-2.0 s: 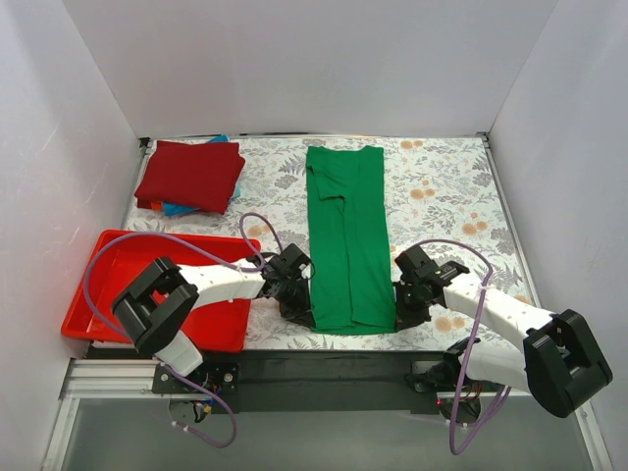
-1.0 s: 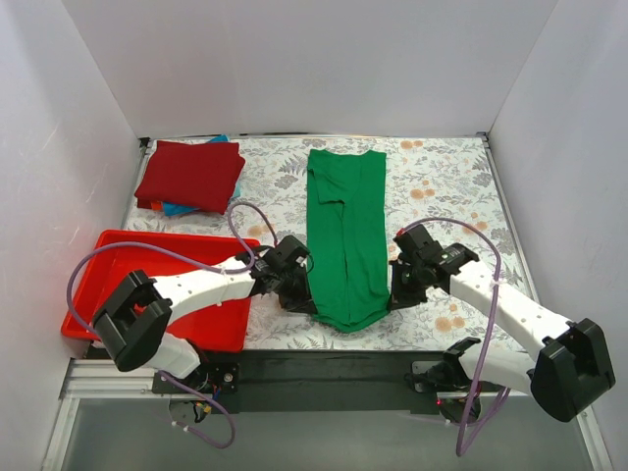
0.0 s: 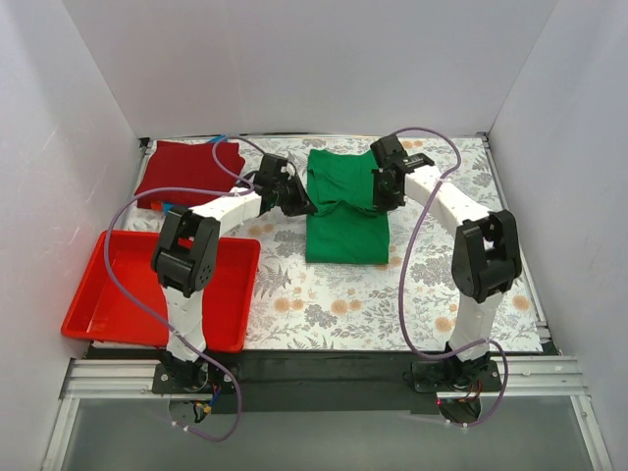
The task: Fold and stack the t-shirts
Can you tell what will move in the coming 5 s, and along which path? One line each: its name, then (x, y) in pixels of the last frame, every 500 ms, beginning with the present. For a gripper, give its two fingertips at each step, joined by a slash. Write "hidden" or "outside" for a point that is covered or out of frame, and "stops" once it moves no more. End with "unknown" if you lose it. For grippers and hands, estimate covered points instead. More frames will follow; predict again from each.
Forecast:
green t-shirt: (346, 208) (346, 206) (346, 206) (346, 206) (346, 207) (343, 226) (341, 233) stops
robot's left gripper: (315, 211)/(317, 210) (312, 210)/(314, 209) (300, 192)/(310, 188) (325, 230)/(336, 226) (337, 255)/(348, 252) (333, 278)/(344, 276) (334, 272)/(347, 271) (294, 296)/(308, 292) stops
robot's right gripper: (381, 210)/(381, 210) (386, 208)/(386, 208) (371, 193)/(385, 194) (361, 208)/(373, 208) (354, 219)/(365, 220) (344, 194)/(355, 194) (360, 203)/(372, 203) (376, 280)/(388, 281) (374, 292)/(385, 294) (377, 290)/(379, 290) (378, 292)/(378, 292)

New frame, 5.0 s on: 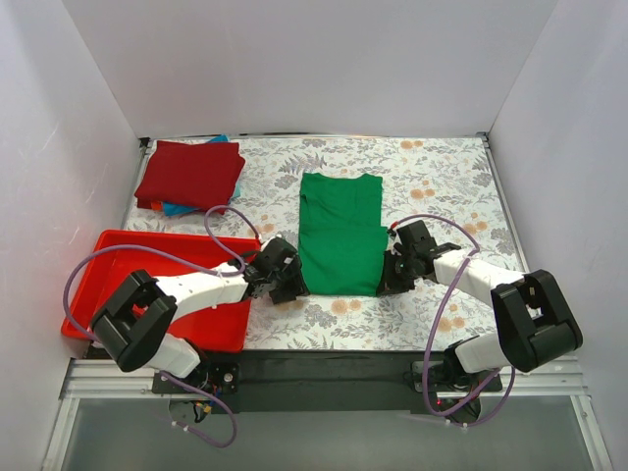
green t-shirt: (341, 235) (341, 235) (344, 240) (346, 255) (348, 260) (349, 256) (351, 252) (351, 249) stops
robot's left gripper: (294, 297)/(308, 292) (300, 292)/(307, 290) (301, 290)/(304, 290) (302, 301)/(304, 300) (309, 288)/(312, 287) (308, 259)/(311, 258) (309, 241)/(311, 240) (307, 229)/(309, 228) (304, 226)/(313, 221) (293, 225)/(307, 219) (293, 256)/(306, 249)
robot's right gripper: (378, 292)/(378, 292) (377, 292)/(377, 292) (382, 291)/(382, 291) (391, 306)/(391, 306) (398, 284)/(398, 284) (397, 260)/(397, 260) (392, 236)/(392, 236) (385, 222)/(385, 222) (381, 223)/(381, 223) (367, 206)/(384, 206) (364, 245)/(379, 246)

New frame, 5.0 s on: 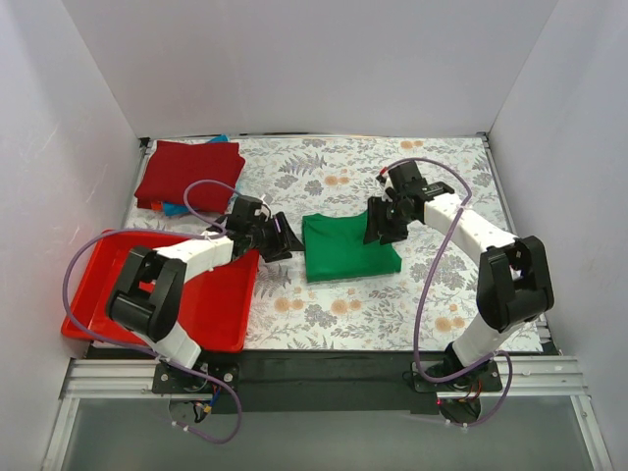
green t-shirt: (349, 246) (349, 246) (349, 246) (356, 248) (360, 247) (325, 231) (281, 192) (242, 158) (217, 155) (207, 154) (199, 174)
robot's left gripper: (291, 255)/(305, 248) (300, 260)/(312, 253) (297, 254)/(311, 245) (312, 247)/(327, 237) (342, 251)/(344, 249) (303, 227)/(306, 226) (255, 174)/(259, 174) (227, 119)/(231, 119) (201, 136)/(204, 135) (183, 137)/(186, 136) (142, 160)/(166, 145)
robot's right gripper: (365, 241)/(379, 242) (360, 251)/(374, 252) (360, 251)/(373, 252) (359, 251)/(372, 252) (359, 253)/(372, 254) (360, 250)/(374, 251) (361, 250)/(375, 251) (362, 255)/(375, 256) (362, 258)/(375, 258) (361, 263)/(374, 264) (359, 263)/(373, 263)

